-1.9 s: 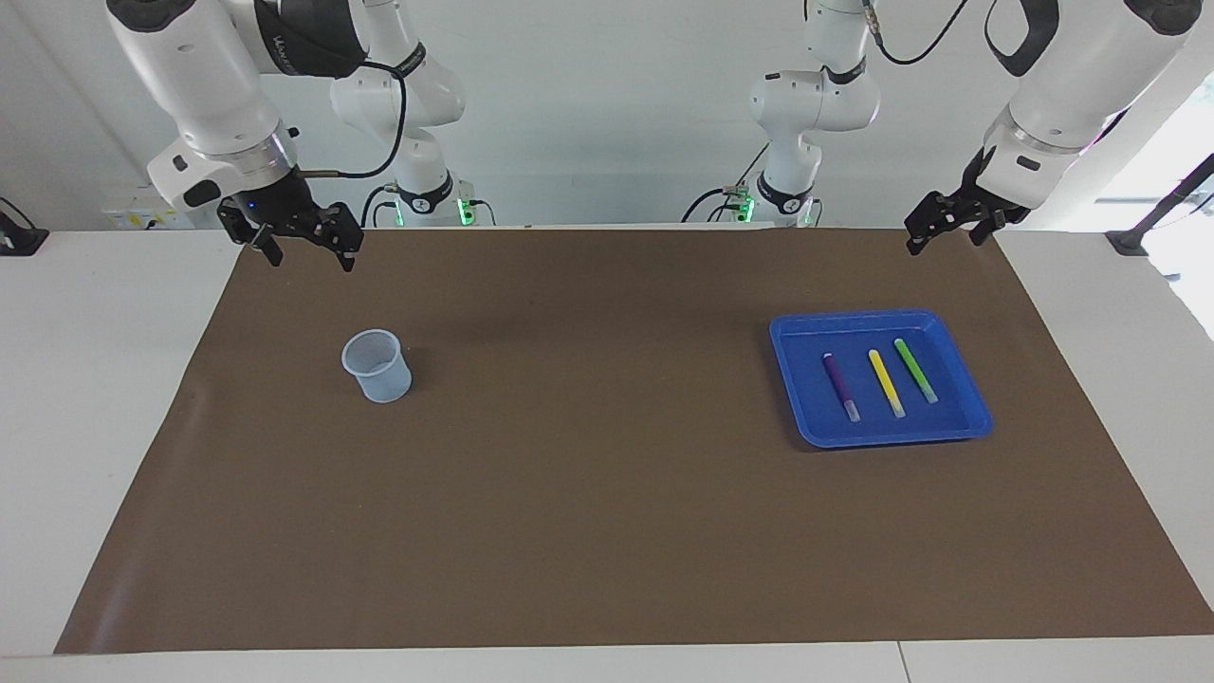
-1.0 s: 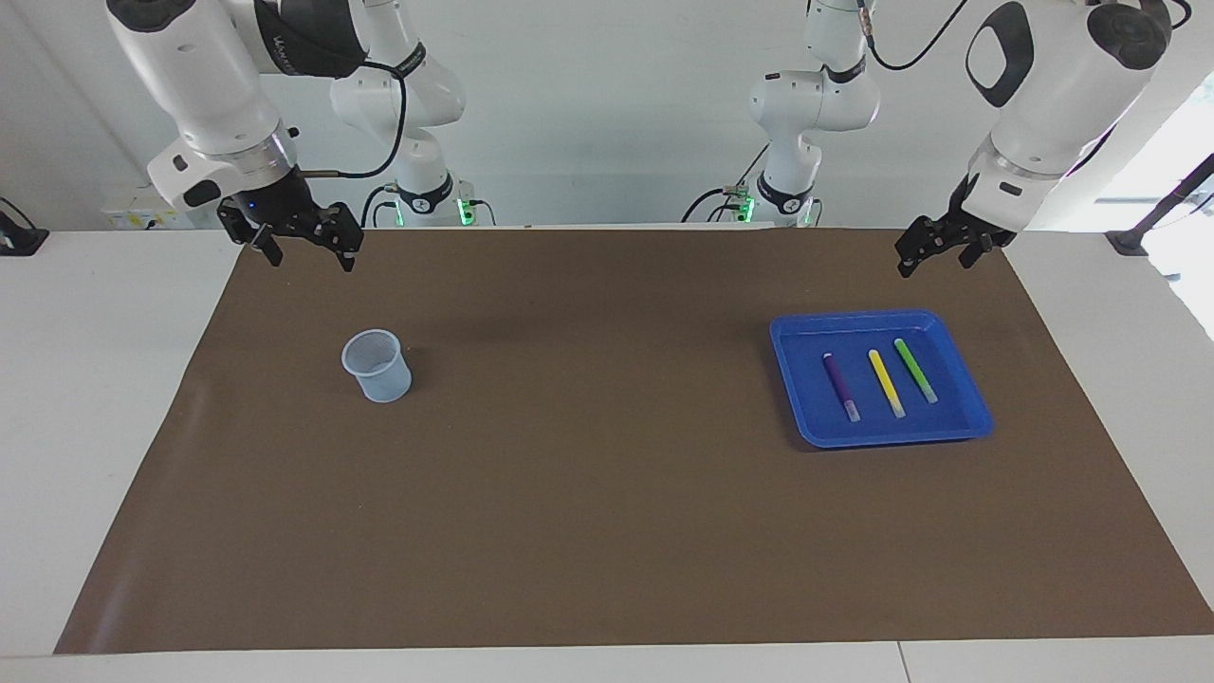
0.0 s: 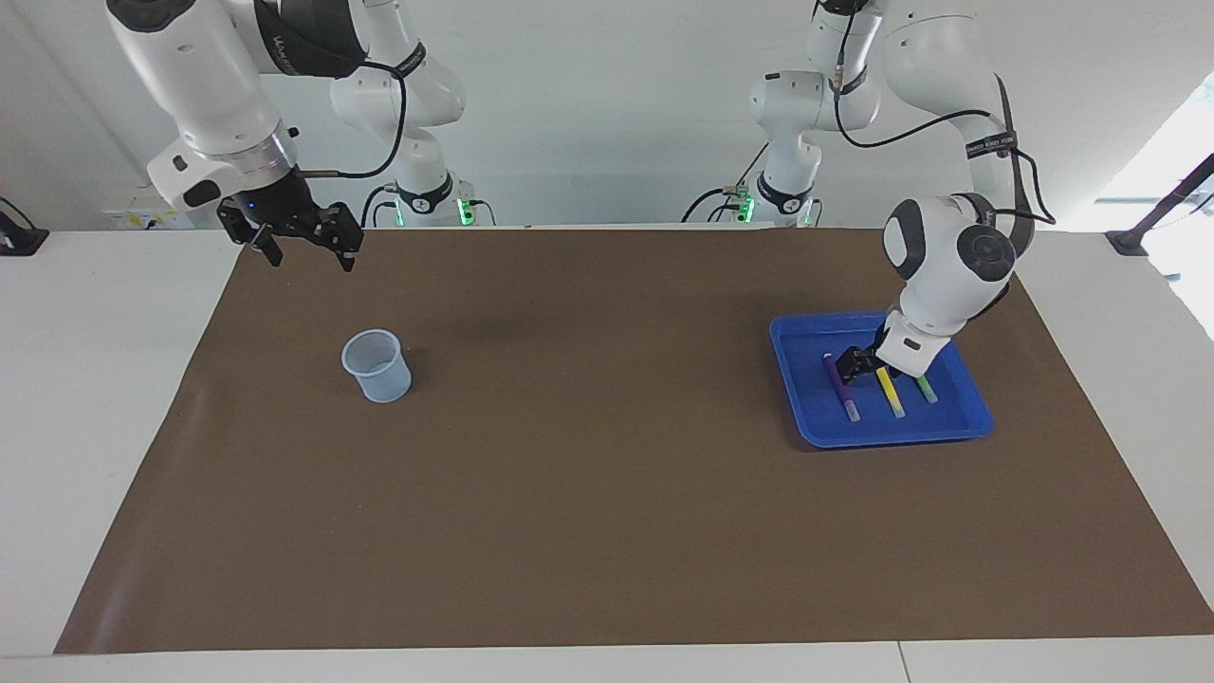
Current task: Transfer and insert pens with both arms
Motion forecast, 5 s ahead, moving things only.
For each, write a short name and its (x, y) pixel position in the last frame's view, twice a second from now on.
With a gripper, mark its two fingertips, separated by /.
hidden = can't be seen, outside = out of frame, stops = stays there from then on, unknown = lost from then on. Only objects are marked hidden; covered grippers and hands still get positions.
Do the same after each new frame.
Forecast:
purple pen: (840, 387) (840, 387) (840, 387) (840, 387) (842, 387) (846, 385) (854, 373) (855, 365) (813, 284) (788, 273) (729, 254)
robot's left gripper: (841, 384)/(884, 376) (837, 390)/(877, 383) (829, 397)/(867, 390) (833, 397)/(857, 393) (841, 396)/(849, 395) (844, 395)/(851, 394) (852, 380)/(859, 378) (855, 347)/(861, 343) (817, 297)/(819, 291) (781, 279)/(778, 270) (725, 267)/(722, 258)
robot's right gripper: (280, 261)/(346, 266) (280, 261)/(346, 266) (280, 261)/(346, 266) (280, 261)/(346, 266) (280, 261)/(346, 266) (280, 261)/(346, 266) (280, 261)/(347, 266) (335, 266)/(397, 261) (428, 265)/(488, 248) (521, 252)/(578, 227) (602, 229)/(657, 201)

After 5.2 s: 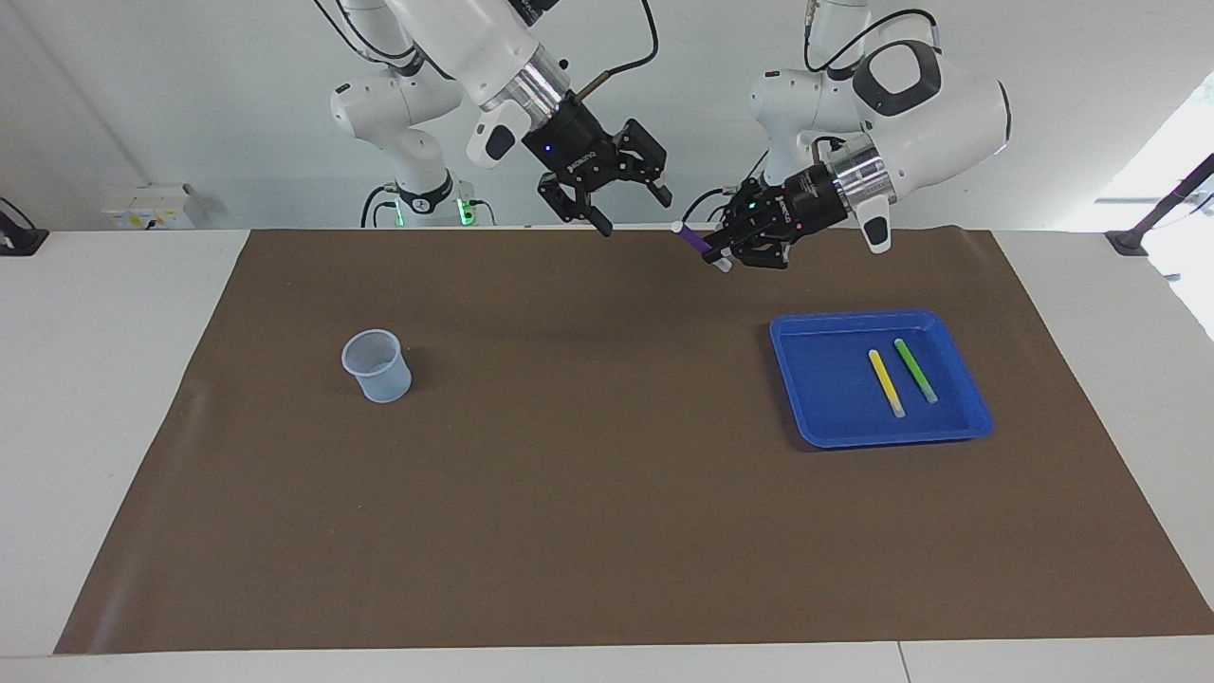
purple pen: (704, 247) (693, 236) (690, 235) (690, 235) (685, 239) (660, 258) (610, 289) (459, 318) (386, 321) (344, 332) (352, 349)
robot's left gripper: (708, 259)/(705, 250) (698, 248)/(695, 239) (696, 247)/(693, 238) (697, 248)/(694, 239) (697, 249)/(694, 239) (729, 270)/(710, 225) (757, 282)/(738, 234) (785, 295)/(772, 252) (836, 303)/(833, 267) (869, 308)/(881, 279) (879, 331)/(912, 310)
robot's right gripper: (610, 230)/(665, 202) (642, 244)/(697, 218) (654, 237)/(701, 214) (676, 231)/(688, 225) (676, 232)/(688, 226) (642, 262)/(654, 257) (554, 310)/(566, 307) (441, 323)/(453, 322) (347, 318)/(360, 316) (335, 339)/(347, 337) (347, 355)/(358, 353)

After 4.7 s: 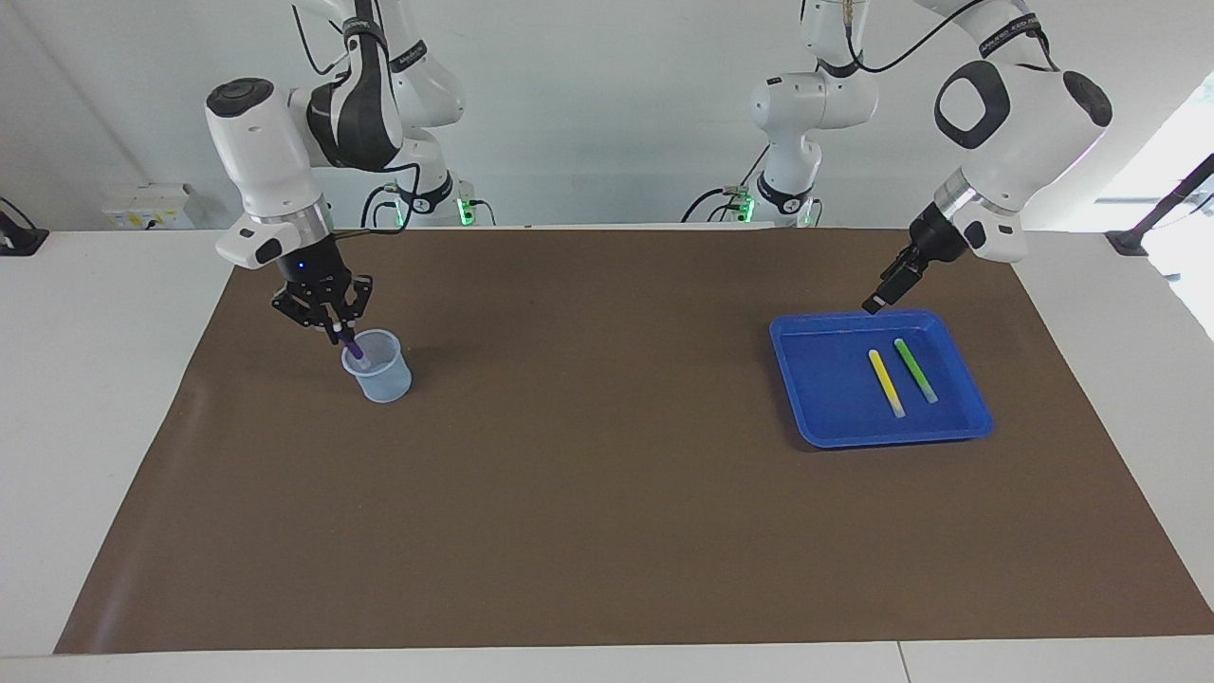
purple pen: (347, 340) (357, 357) (358, 359) (359, 364) (378, 364) stops
yellow pen: (886, 383) (886, 383) (886, 383) (886, 383) (886, 383) (886, 383) (887, 383) (890, 384) (899, 383) (901, 369) (869, 340)
robot's left gripper: (870, 315)/(894, 290) (882, 346)/(920, 329) (869, 375)/(908, 361) (861, 381)/(899, 370) (863, 383)/(898, 376) (867, 384)/(903, 379) (878, 386)/(895, 384) (883, 387)/(892, 386) (903, 385)/(912, 383) (901, 372)/(908, 370) (864, 348)/(867, 342)
robot's right gripper: (342, 347)/(353, 345) (347, 357)/(359, 355) (346, 360)/(357, 358) (339, 360)/(363, 357) (314, 360)/(371, 352) (294, 331)/(355, 325) (278, 300)/(342, 299) (272, 284)/(341, 286) (266, 278)/(334, 280) (263, 259)/(331, 262) (259, 243)/(328, 246)

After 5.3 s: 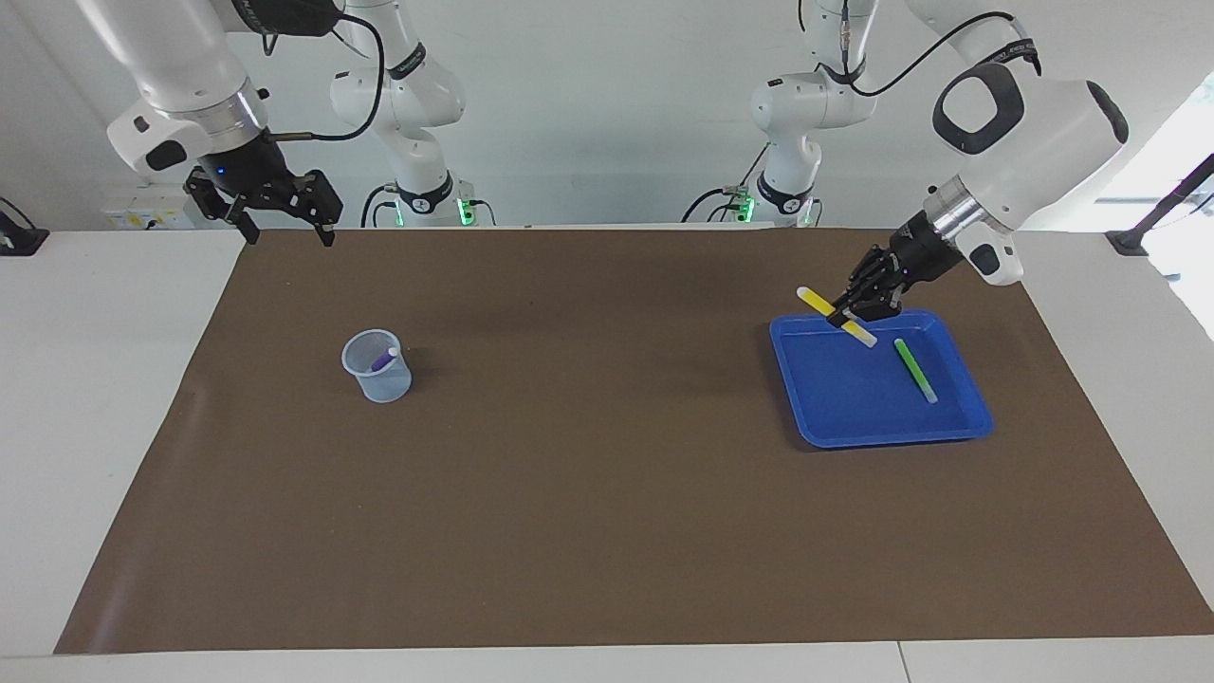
yellow pen: (837, 317) (763, 284) (664, 254) (627, 245) (625, 245) (628, 246) (610, 255) (589, 264) (533, 279) (413, 309) (364, 326)
robot's left gripper: (837, 325)/(836, 318) (769, 295)/(764, 286) (668, 262)/(665, 253) (621, 252)/(616, 243) (626, 254)/(621, 245) (628, 255)/(623, 246) (631, 257)/(625, 248) (637, 263)/(625, 246) (667, 278)/(634, 232) (723, 299)/(687, 250) (773, 304)/(744, 257)
robot's right gripper: (256, 238)/(326, 240) (273, 243)/(342, 243) (379, 244)/(439, 231) (501, 239)/(562, 217) (556, 243)/(617, 218) (580, 245)/(631, 223) (611, 242)/(623, 237) (610, 245)/(622, 240) (526, 279)/(538, 275) (390, 304)/(403, 301) (329, 321)/(341, 318)

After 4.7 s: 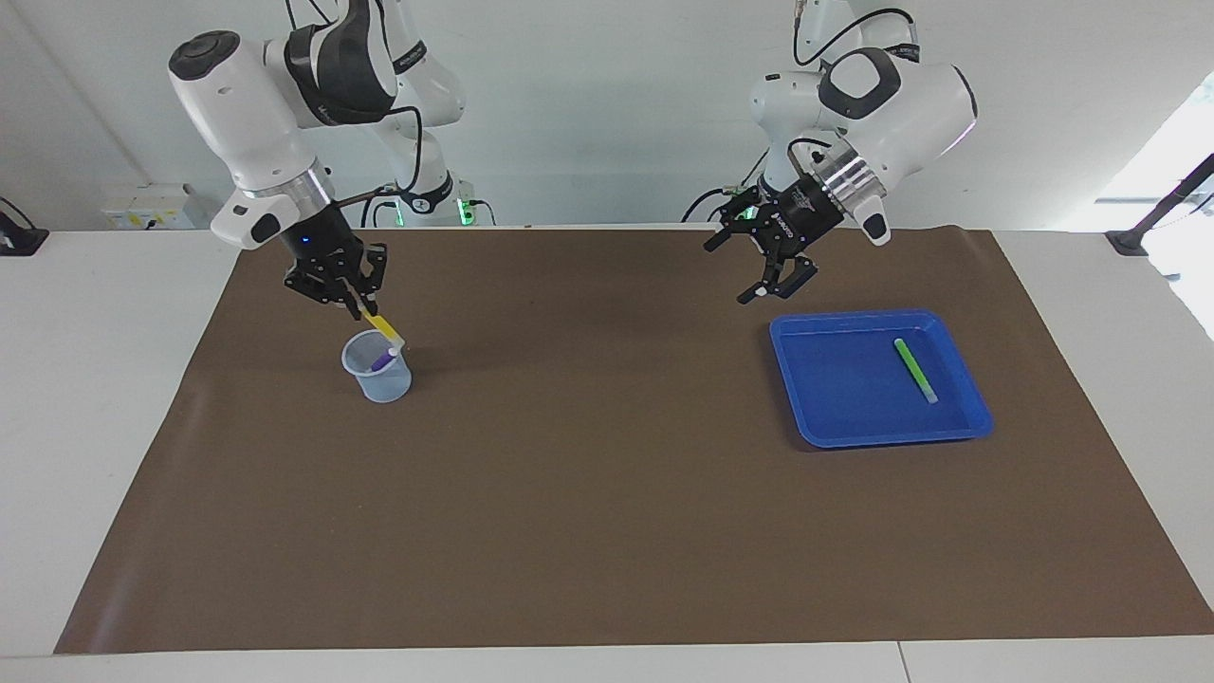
yellow pen: (376, 319) (358, 330) (347, 342) (353, 357) (354, 358) (361, 358) stops
robot's left gripper: (741, 301)/(708, 253) (804, 311)/(773, 266) (876, 313)/(850, 271) (899, 311)/(896, 278) (911, 349)/(942, 328) (897, 376)/(941, 369) (897, 382)/(932, 379) (904, 384)/(928, 381) (915, 384)/(923, 383) (923, 379)/(932, 378) (927, 367)/(935, 366)
robot's right gripper: (361, 316)/(373, 313) (327, 324)/(340, 321) (336, 341)/(347, 338) (345, 360)/(356, 357) (346, 365)/(357, 363) (328, 366)/(370, 358) (283, 355)/(345, 345) (251, 316)/(316, 311) (231, 290)/(301, 290) (254, 277)/(323, 279) (259, 277)/(328, 278)

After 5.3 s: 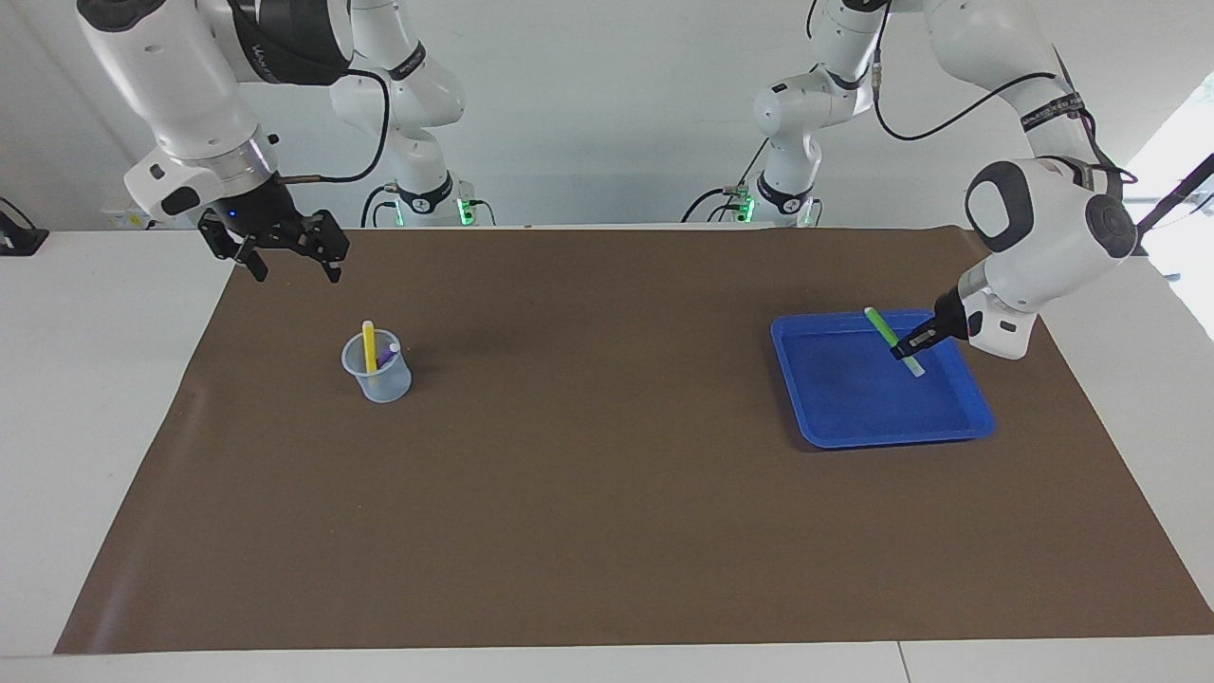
green pen: (893, 341) (805, 297) (729, 249) (669, 232) (643, 226) (643, 228) (645, 230) (645, 230) (644, 230) (607, 257) (567, 279)
robot's left gripper: (898, 356)/(904, 352) (813, 311)/(814, 304) (739, 259)/(738, 250) (666, 249)/(664, 240) (649, 241)/(646, 233) (649, 243)/(646, 235) (650, 244)/(647, 236) (651, 244)/(648, 236) (656, 250)/(647, 231) (701, 274)/(674, 229) (767, 301)/(737, 261)
robot's right gripper: (265, 276)/(333, 277) (278, 275)/(346, 275) (400, 267)/(460, 256) (505, 252)/(561, 227) (583, 238)/(640, 210) (604, 233)/(664, 204) (613, 230)/(663, 207) (631, 228)/(643, 223) (631, 228)/(643, 223) (591, 262)/(603, 258) (473, 310)/(485, 307)

